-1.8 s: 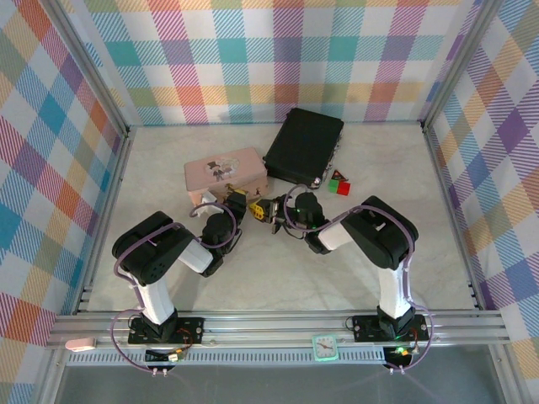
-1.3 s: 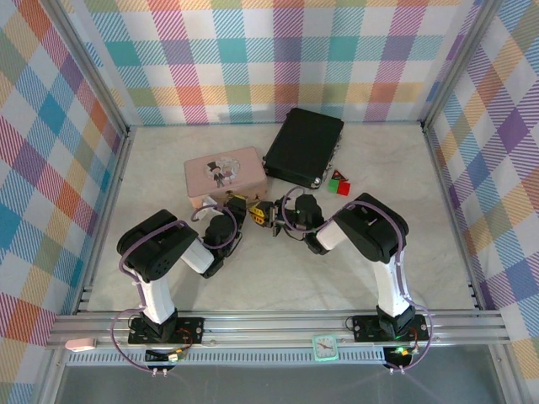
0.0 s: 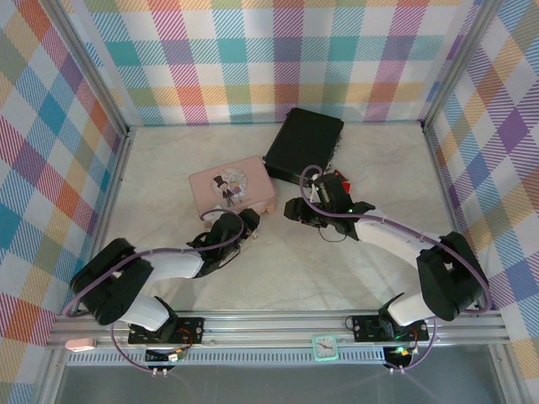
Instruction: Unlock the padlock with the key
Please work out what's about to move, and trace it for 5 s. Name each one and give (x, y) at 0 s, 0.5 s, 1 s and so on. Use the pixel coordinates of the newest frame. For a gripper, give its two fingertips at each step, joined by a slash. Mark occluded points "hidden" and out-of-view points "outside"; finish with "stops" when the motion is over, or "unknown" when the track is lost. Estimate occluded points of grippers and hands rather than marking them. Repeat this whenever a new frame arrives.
pink tin box: (232, 192) (232, 192) (232, 192) (232, 192) (231, 192) (220, 195) (219, 193) (219, 191) (218, 190) (217, 189) (214, 188)
brass padlock: (249, 230) (249, 230) (249, 231) (249, 232) (248, 233) (244, 227) (247, 222) (248, 218) (248, 217) (247, 214) (245, 209)
small metal key: (255, 237) (255, 237) (255, 237) (254, 239) (251, 242) (251, 236) (258, 228) (261, 223) (260, 222) (258, 219) (256, 215)
robot's left gripper: (242, 227)/(254, 215) (221, 222)/(236, 208) (241, 225)/(260, 217) (245, 229)/(258, 225) (245, 228)/(250, 227) (246, 226)/(250, 225) (251, 218)/(253, 215) (254, 214)/(256, 211) (254, 212)/(256, 210) (253, 211)/(255, 209) (252, 208)/(253, 205)
robot's right gripper: (285, 211)/(297, 214) (269, 215)/(282, 215) (273, 218)/(286, 217) (279, 219)/(293, 218) (280, 218)/(294, 217) (274, 220)/(287, 222) (270, 224)/(277, 229) (266, 220)/(270, 226) (261, 217)/(263, 222) (261, 219)/(261, 219) (259, 215)/(259, 215)

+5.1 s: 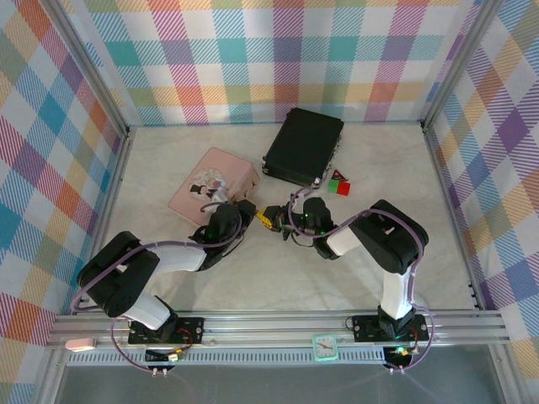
brass padlock: (245, 208) (243, 191) (242, 193) (244, 203) (243, 210) (242, 212) (242, 210) (241, 208) (240, 201) (240, 195) (244, 205)
small metal key: (256, 214) (255, 198) (254, 200) (257, 209) (256, 216) (255, 220) (254, 219) (253, 216) (253, 209) (253, 203) (256, 214)
robot's left gripper: (251, 206)/(252, 204) (249, 189)/(250, 188) (248, 191)/(250, 190) (249, 200)/(250, 199) (248, 208)/(249, 206) (246, 208)/(247, 206) (246, 207)/(248, 205) (245, 206)/(246, 204) (248, 198)/(249, 196) (246, 193)/(247, 192) (250, 200)/(252, 199)
robot's right gripper: (259, 213)/(259, 213) (257, 197)/(257, 198) (257, 196)/(256, 201) (261, 198)/(260, 208) (264, 203)/(264, 212) (257, 216)/(257, 221) (254, 215)/(254, 220) (254, 216)/(254, 216) (257, 206)/(257, 206) (255, 202)/(255, 202) (259, 208)/(259, 211)

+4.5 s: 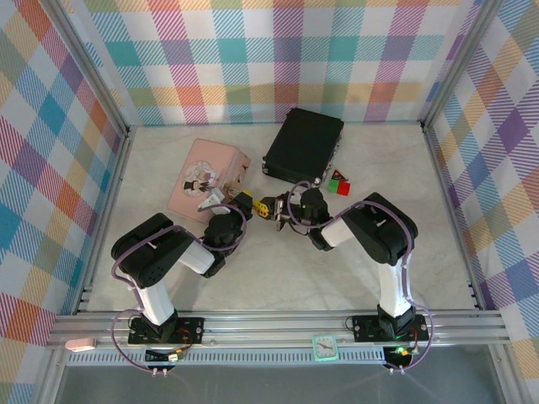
pink tin box: (208, 182) (214, 185) (221, 196) (239, 200) (237, 199) (235, 196) (235, 194) (235, 192) stops
brass padlock: (240, 195) (244, 205) (245, 225) (254, 238) (257, 242) (251, 237) (247, 235) (243, 233) (240, 231) (238, 227) (237, 221)
small metal key: (253, 203) (256, 214) (255, 233) (261, 247) (264, 251) (260, 244) (255, 243) (250, 241) (246, 239) (244, 236) (243, 229)
robot's left gripper: (246, 193)/(247, 192) (251, 201)/(252, 200) (252, 221)/(254, 220) (260, 236)/(262, 236) (238, 228)/(259, 226) (219, 218)/(240, 209) (212, 211)/(233, 201) (185, 220)/(205, 204) (182, 220)/(201, 204) stops
robot's right gripper: (256, 202)/(256, 202) (259, 207)/(259, 212) (278, 208)/(283, 220) (288, 201)/(302, 207) (289, 207)/(305, 211) (273, 216)/(287, 214) (252, 244)/(271, 239) (243, 240)/(263, 238) (242, 235)/(262, 235) (243, 230)/(262, 230) (248, 228)/(258, 228)

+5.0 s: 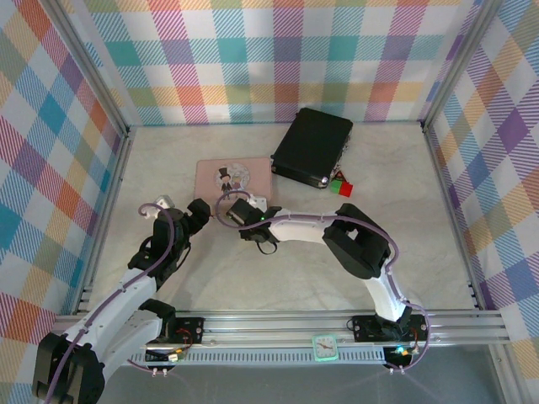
brass padlock: (237, 221) (235, 215) (234, 214) (233, 213) (232, 211) (232, 210) (232, 209) (232, 207) stops
small metal key: (243, 229) (242, 221) (241, 219) (240, 217) (239, 216) (237, 215) (237, 213) (237, 212) (237, 210) stops
robot's left gripper: (181, 219)/(200, 203) (182, 221)/(200, 204) (185, 226)/(203, 210) (188, 227)/(205, 212) (188, 227)/(205, 211) (181, 226)/(198, 208) (173, 205)/(189, 186) (184, 199)/(200, 184) (192, 205)/(206, 190) (200, 206)/(213, 191) (204, 207)/(213, 196)
robot's right gripper: (248, 228)/(258, 228) (247, 227)/(251, 226) (240, 225)/(251, 220) (245, 223)/(262, 220) (236, 219)/(254, 216) (234, 219)/(254, 217) (236, 214)/(252, 214) (240, 214)/(248, 213) (241, 213)/(247, 211) (234, 210)/(240, 209) (229, 209)/(235, 208)

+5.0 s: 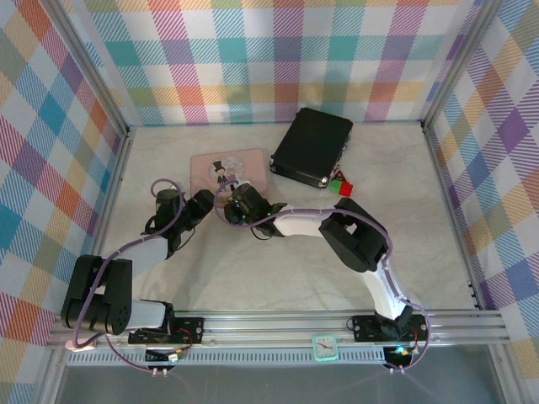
brass padlock: (229, 205) (230, 205) (232, 205) (232, 205) (232, 205) (246, 214) (277, 236) (299, 252) stops
small metal key: (235, 208) (236, 208) (237, 209) (237, 209) (237, 209) (252, 220) (285, 243) (309, 260) stops
robot's left gripper: (204, 207)/(213, 196) (208, 207)/(217, 198) (216, 203)/(223, 198) (223, 194)/(224, 194) (219, 188)/(219, 188) (239, 205)/(239, 205) (285, 239)/(285, 239) (289, 237)/(297, 235) (230, 197)/(256, 193) (156, 204)/(184, 196) (159, 207)/(186, 200)
robot's right gripper: (229, 209)/(235, 208) (231, 207)/(236, 207) (231, 205)/(235, 206) (232, 206)/(237, 206) (238, 197)/(252, 198) (275, 193)/(296, 196) (325, 195)/(352, 201) (347, 200)/(375, 208) (368, 194)/(397, 202) (360, 195)/(387, 198) (360, 193)/(388, 195)

